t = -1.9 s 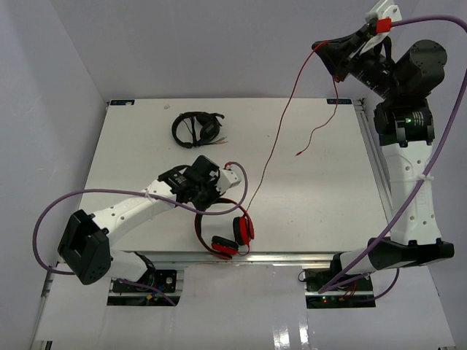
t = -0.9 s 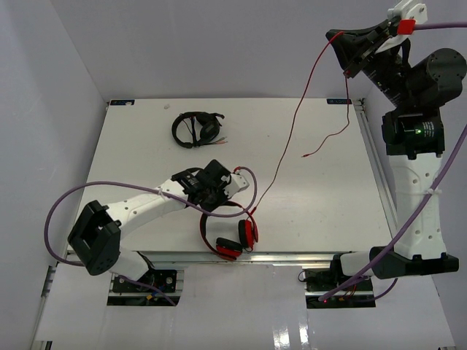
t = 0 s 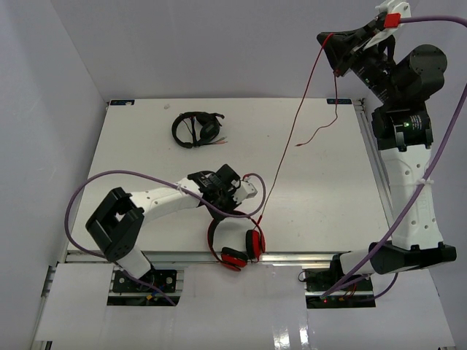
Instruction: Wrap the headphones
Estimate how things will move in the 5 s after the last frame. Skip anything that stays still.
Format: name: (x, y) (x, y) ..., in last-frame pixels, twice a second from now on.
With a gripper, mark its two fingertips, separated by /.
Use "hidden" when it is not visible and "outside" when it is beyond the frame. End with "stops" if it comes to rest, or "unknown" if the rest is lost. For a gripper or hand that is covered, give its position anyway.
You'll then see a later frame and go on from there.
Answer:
red headphones with cable: (237, 241) (259, 209) (264, 187) (252, 174) (238, 139) (220, 98) (206, 74) (208, 100) (226, 153) (241, 185) (247, 191)
robot's left gripper: (222, 217)/(224, 219) (237, 195)/(239, 196) (239, 180)/(242, 181) (225, 170)/(228, 170) (214, 150)/(217, 149) (189, 108)/(192, 107) (174, 85)/(177, 83) (169, 106)/(172, 105) (198, 150)/(200, 150) (212, 174)/(214, 176) (219, 177)/(221, 179)
robot's right gripper: (318, 34)/(319, 33) (303, 65)/(303, 64) (295, 75)/(295, 74) (300, 73)/(300, 73) (287, 124)/(287, 124) (274, 177)/(274, 177) (275, 183)/(275, 182) (288, 156)/(288, 156) (288, 133)/(288, 133) (280, 109)/(280, 109) (260, 123)/(260, 122)

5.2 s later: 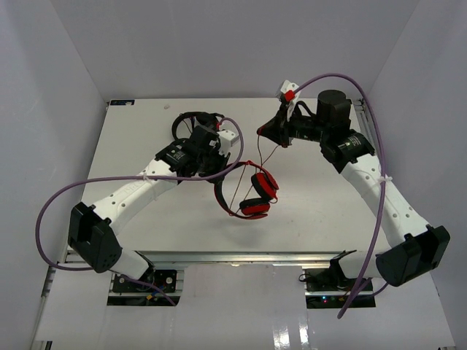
red headphones with cable: (248, 190) (255, 198) (259, 196) (261, 190) (251, 160) (252, 138) (252, 121) (251, 110) (247, 107) (243, 105) (244, 104)
robot's left gripper: (222, 177)/(224, 178) (230, 183)/(233, 185) (235, 184)/(238, 185) (234, 181)/(236, 182) (219, 158)/(222, 158) (224, 141)/(227, 140) (227, 132)/(229, 130) (225, 126)/(227, 124) (213, 124)/(216, 122) (212, 120)/(214, 118) (213, 120)/(215, 118)
robot's right gripper: (257, 130)/(257, 130) (261, 123)/(261, 123) (257, 124)/(257, 123) (261, 131)/(261, 131) (262, 145)/(262, 145) (256, 158)/(256, 157) (254, 158)/(255, 157) (254, 169)/(254, 169) (254, 193)/(257, 171) (235, 216)/(234, 192) (212, 191)/(222, 170)

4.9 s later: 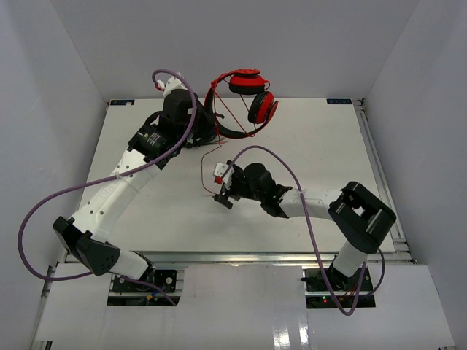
robot's left gripper: (212, 119)/(215, 118) (213, 120)/(216, 118) (214, 120)/(217, 118) (216, 120)/(219, 119) (217, 120)/(219, 119) (210, 122)/(213, 121) (202, 126)/(205, 124) (203, 119)/(206, 118) (210, 121)/(213, 120) (210, 121)/(213, 120) (207, 117)/(210, 116)
robot's right gripper: (213, 196)/(221, 174) (218, 196)/(229, 176) (214, 166)/(230, 150) (214, 159)/(225, 146) (217, 155)/(217, 155) (229, 181)/(229, 181) (237, 171)/(237, 170) (250, 172)/(250, 171) (249, 166)/(250, 164) (245, 174)/(245, 173) (242, 184)/(244, 174)

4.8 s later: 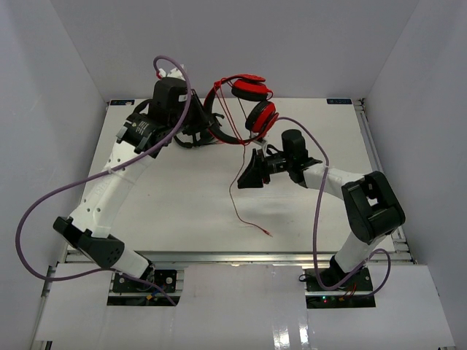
red headphones with cable: (243, 109) (240, 108) (237, 107) (238, 108) (239, 108) (236, 131) (240, 163) (248, 185) (251, 192) (249, 176) (248, 162)
robot's left gripper: (210, 120)/(213, 119) (202, 117)/(206, 116) (202, 117)/(205, 116) (204, 118)/(207, 117) (205, 118)/(208, 117) (203, 127)/(206, 126) (211, 151)/(214, 152) (222, 170)/(224, 172) (229, 172)/(231, 175) (222, 159)/(225, 161) (223, 158)/(226, 159)
robot's right gripper: (238, 185)/(238, 181) (252, 187)/(257, 170) (243, 201)/(249, 187) (222, 185)/(235, 174) (217, 184)/(221, 182) (246, 167)/(246, 167) (261, 150)/(261, 150) (277, 135)/(277, 135) (281, 144)/(281, 143) (266, 168)/(266, 168) (253, 175)/(253, 175)

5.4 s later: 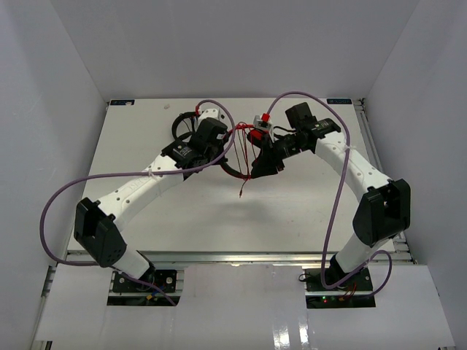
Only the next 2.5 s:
red headphones with cable: (248, 152) (241, 163) (235, 171) stops
robot's left gripper: (219, 154)/(222, 154) (213, 175)/(216, 174) (209, 184)/(211, 183) (204, 188)/(220, 183) (195, 170)/(217, 169) (176, 186)/(196, 197)
robot's right gripper: (250, 176)/(250, 173) (248, 183)/(248, 182) (253, 184)/(254, 183) (268, 184)/(269, 180) (283, 191)/(292, 173) (303, 185)/(323, 173)

